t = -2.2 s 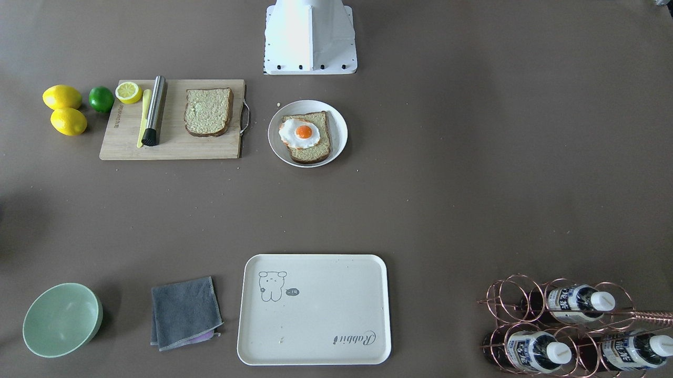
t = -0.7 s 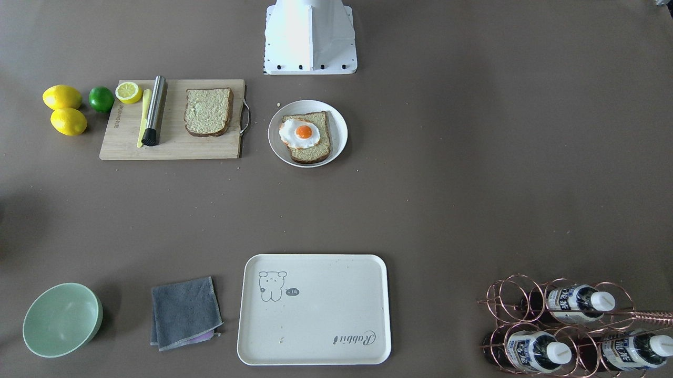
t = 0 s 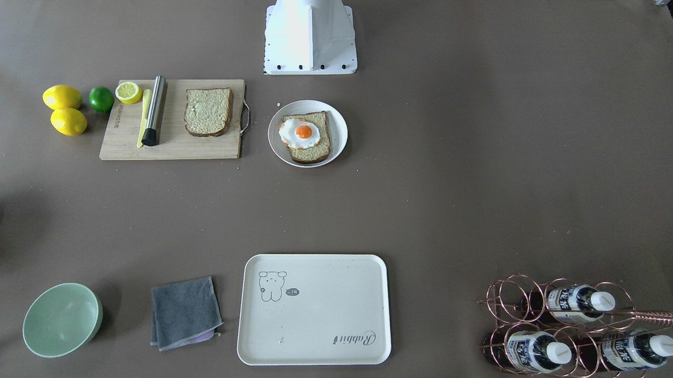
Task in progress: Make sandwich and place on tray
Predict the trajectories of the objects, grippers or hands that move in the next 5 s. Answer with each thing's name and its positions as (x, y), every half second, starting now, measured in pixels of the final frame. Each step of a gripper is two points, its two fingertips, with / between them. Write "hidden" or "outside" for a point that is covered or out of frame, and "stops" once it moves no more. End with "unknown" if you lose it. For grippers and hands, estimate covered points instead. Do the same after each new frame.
robot's right gripper: outside outside (96, 113)/(63, 119) (182, 106)/(151, 111) (203, 106)/(174, 110) (203, 111)/(176, 113) (202, 110)/(179, 112) (201, 110)/(182, 112) (193, 111)/(192, 111) stops

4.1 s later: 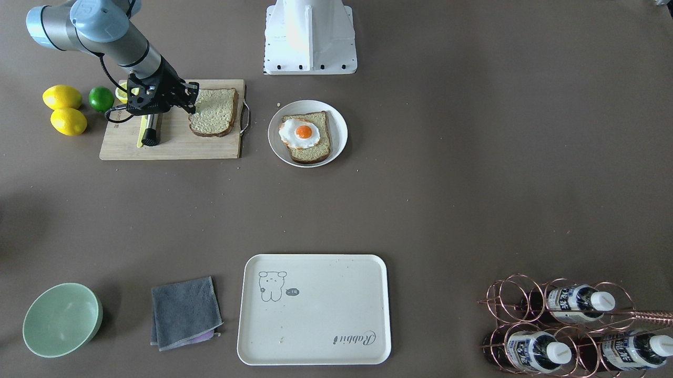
plain bread slice: (212, 111) (208, 112) (203, 113) (199, 114) (204, 111) (208, 108) (234, 110) (258, 112) (280, 114) (302, 116) (306, 118)
robot's right gripper: (194, 111)/(193, 111) (196, 107)/(195, 107) (191, 108)/(190, 108) (180, 111)/(180, 112) (180, 109)/(180, 109) (189, 104)/(188, 104) (213, 105)/(213, 106) (244, 110)/(244, 110) (274, 110)/(273, 111) (288, 113)/(287, 113) (291, 115)/(290, 115)

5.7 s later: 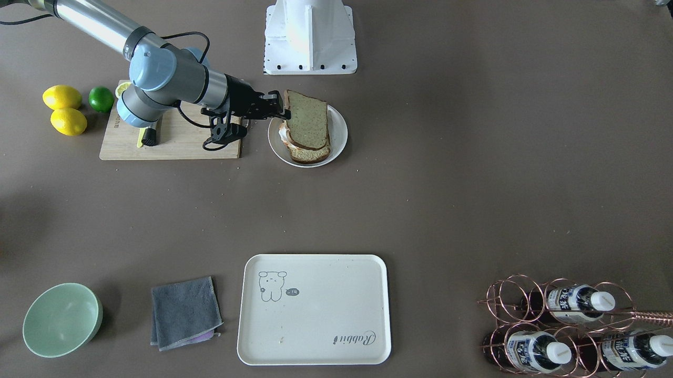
robot's left gripper: outside outside outside outside outside/(660, 64) (658, 73)/(618, 70) (644, 76)/(605, 72) (643, 76)/(604, 72) (622, 82)/(583, 79) (526, 103)/(487, 101) (435, 129)/(400, 126)
robot's right gripper: (290, 116)/(290, 116) (290, 117)/(289, 118) (290, 119)/(283, 122) (279, 127)/(259, 135) (217, 145)/(192, 156) (140, 158)/(114, 172) (84, 173)/(53, 188) (40, 189)/(0, 201) (11, 180)/outside outside outside

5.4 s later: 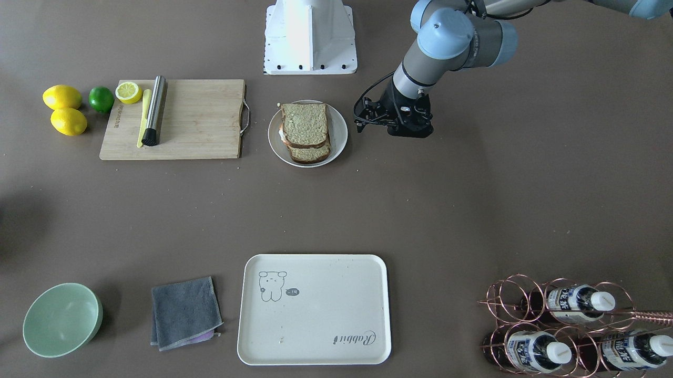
plain bread slice: (305, 125) (305, 125) (305, 125) (306, 127) (306, 128) (307, 130) (313, 167) (314, 207) (313, 248) (315, 277) (311, 289)
round white plate: (307, 133) (307, 133) (307, 133) (308, 135) (309, 137) (310, 139) (316, 177) (318, 217) (319, 257) (320, 287) (319, 299)
bread slice with egg: (307, 138) (307, 138) (307, 138) (308, 140) (309, 142) (310, 144) (316, 182) (318, 223) (319, 264) (320, 294) (319, 307)
fried egg: (300, 132) (300, 132) (300, 132) (300, 134) (301, 136) (302, 139) (308, 176) (309, 216) (309, 257) (311, 287) (309, 300)
robot's left gripper: (390, 135)/(357, 133) (368, 139)/(339, 136) (354, 136)/(336, 134) (341, 133)/(340, 132) (340, 131)/(339, 131) (347, 138)/(346, 138) (358, 170)/(357, 170) (363, 216)/(362, 216) (362, 251)/(361, 251) (365, 278)/(364, 278) (364, 289)/(363, 289)

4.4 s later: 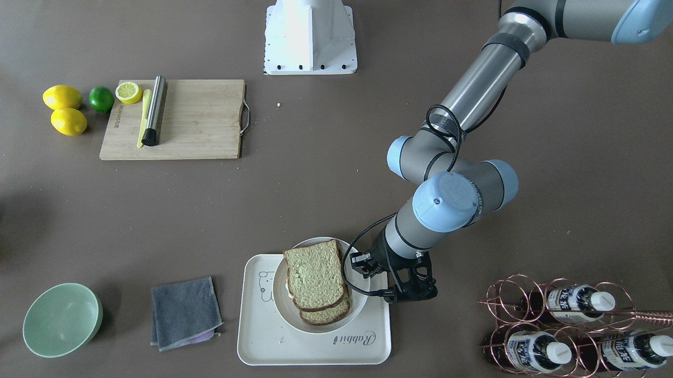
plain bread slice: (316, 275) (312, 287) (310, 294) stops
round white plate: (321, 285) (319, 297) (318, 303) stops
bread slice with egg: (321, 292) (319, 305) (318, 312) stops
fried egg: (311, 285) (309, 297) (307, 304) stops
robot's left gripper: (365, 275)/(364, 275) (365, 287)/(364, 287) (363, 293)/(362, 293) (359, 293)/(358, 293) (362, 293)/(359, 294) (380, 297)/(360, 300) (436, 252)/(409, 254) (545, 183)/(503, 179) (668, 138)/(624, 130) outside outside

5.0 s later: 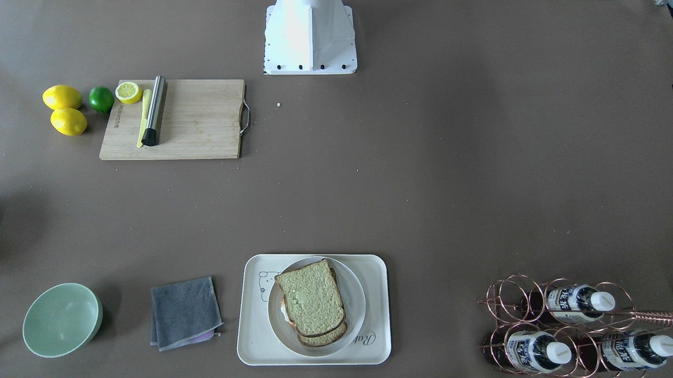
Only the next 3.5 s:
robot's left gripper: outside outside/(666, 91) outside/(665, 92) outside/(662, 96) outside/(657, 99) stops

